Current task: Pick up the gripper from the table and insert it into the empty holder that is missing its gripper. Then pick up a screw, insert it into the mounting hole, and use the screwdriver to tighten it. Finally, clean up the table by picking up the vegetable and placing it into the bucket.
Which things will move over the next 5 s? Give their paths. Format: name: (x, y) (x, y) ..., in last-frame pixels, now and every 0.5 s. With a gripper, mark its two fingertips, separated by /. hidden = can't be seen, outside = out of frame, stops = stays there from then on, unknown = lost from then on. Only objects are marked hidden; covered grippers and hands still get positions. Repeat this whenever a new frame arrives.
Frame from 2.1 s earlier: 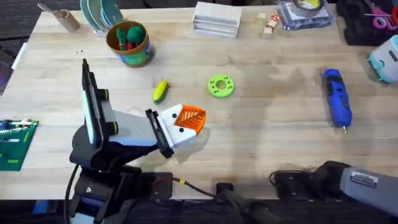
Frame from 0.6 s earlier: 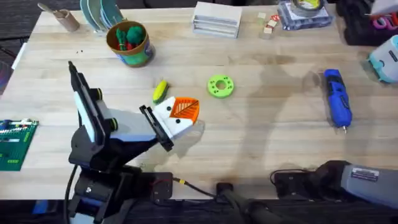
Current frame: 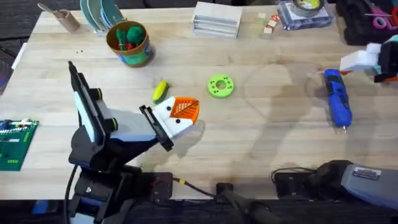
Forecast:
blue electric screwdriver: (338, 99) (338, 99) (338, 99) (338, 99) (338, 99) (338, 97) (340, 79) (337, 36) (256, 14) (208, 25) (166, 41)
right gripper: (341, 73)/(384, 81) (324, 91)/(359, 91) (322, 90)/(352, 90) (321, 90)/(345, 89) (322, 87)/(340, 86) (322, 84)/(340, 83) (331, 63)/(348, 63) (334, 11)/(349, 14) (254, 0)/(267, 0) (195, 3)/(207, 0) (149, 28)/(160, 8)

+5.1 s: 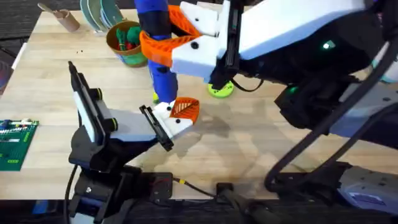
blue electric screwdriver: (158, 45) (157, 45) (157, 47) (157, 46) (159, 40) (171, 25) (220, 29) (252, 41) hidden (254, 57) (254, 57)
left gripper: (198, 100)/(199, 102) (198, 100)/(199, 102) (198, 100)/(199, 102) (198, 100)/(199, 102) (198, 100)/(199, 102) (198, 100)/(199, 102) (198, 100)/(199, 102) (198, 100)/(199, 102) (195, 97)/(202, 106) stops
right gripper: (141, 34)/(151, 10) (139, 36)/(150, 12) (140, 38)/(150, 14) (140, 36)/(151, 13) (143, 30)/(153, 9) (156, 16)/(166, 1) (208, 28)/(215, 12) (243, 55)/(248, 31) (236, 66)/(246, 28) (231, 47)/(256, 15) (231, 28)/(267, 10)

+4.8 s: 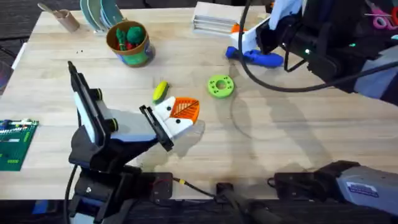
yellow and green toy corn: (160, 91) (160, 91) (160, 91) (160, 91) (160, 91) (160, 91) (160, 91) (160, 91) (156, 86) (135, 59) (115, 32)
left gripper: (198, 100)/(199, 102) (187, 86)/(210, 115) (145, 70)/(181, 90) (103, 54)/(152, 65) (78, 51)/(133, 56) (132, 67)/(171, 72) (143, 82)/(177, 86) (149, 85)/(171, 89) (150, 83)/(163, 85) (129, 55)/(144, 58) (109, 28)/(124, 30)
right gripper: (231, 30)/(267, 7) (230, 26)/(266, 13) stops

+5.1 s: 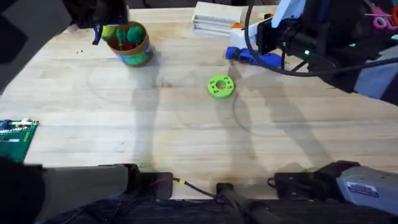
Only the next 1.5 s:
yellow and green toy corn: (111, 27) (116, 33) (119, 38) (119, 38)
left gripper: (104, 22)/(120, 24) (106, 28)/(128, 29) (94, 22)/(125, 23) (73, 7)/(113, 9)
right gripper: (231, 27)/(266, 16) (231, 27)/(266, 16) (232, 23)/(269, 12) (235, 17)/(274, 6)

